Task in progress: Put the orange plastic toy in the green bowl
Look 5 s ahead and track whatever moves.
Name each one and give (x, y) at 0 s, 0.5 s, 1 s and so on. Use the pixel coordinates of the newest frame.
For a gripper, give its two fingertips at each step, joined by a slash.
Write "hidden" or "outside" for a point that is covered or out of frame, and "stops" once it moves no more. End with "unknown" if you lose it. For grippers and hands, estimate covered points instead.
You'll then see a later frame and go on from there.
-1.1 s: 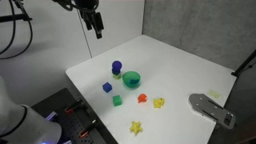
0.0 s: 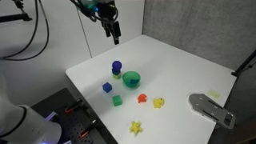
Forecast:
orange plastic toy: (142, 98) (142, 98) (142, 98) (142, 98) (142, 98) (142, 98) (142, 98) (143, 95) (145, 89) (144, 81) (138, 73)
gripper: (116, 45)/(109, 38) (130, 60)/(125, 53) (138, 76)/(134, 67) (139, 79)/(135, 70) (142, 86)/(139, 76) (142, 97)/(140, 86) (144, 102)/(141, 92) (142, 100)/(140, 93) (146, 94)/(146, 91) (145, 79)/(144, 77) (139, 70)/(138, 69)

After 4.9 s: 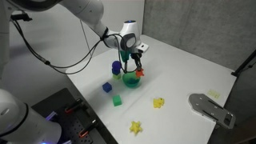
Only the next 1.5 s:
orange plastic toy: (139, 73) (134, 71) (134, 74) (135, 75)
gripper: (139, 71)/(139, 70) (134, 69)/(134, 68) (134, 70)/(132, 67) (134, 66)/(130, 58)

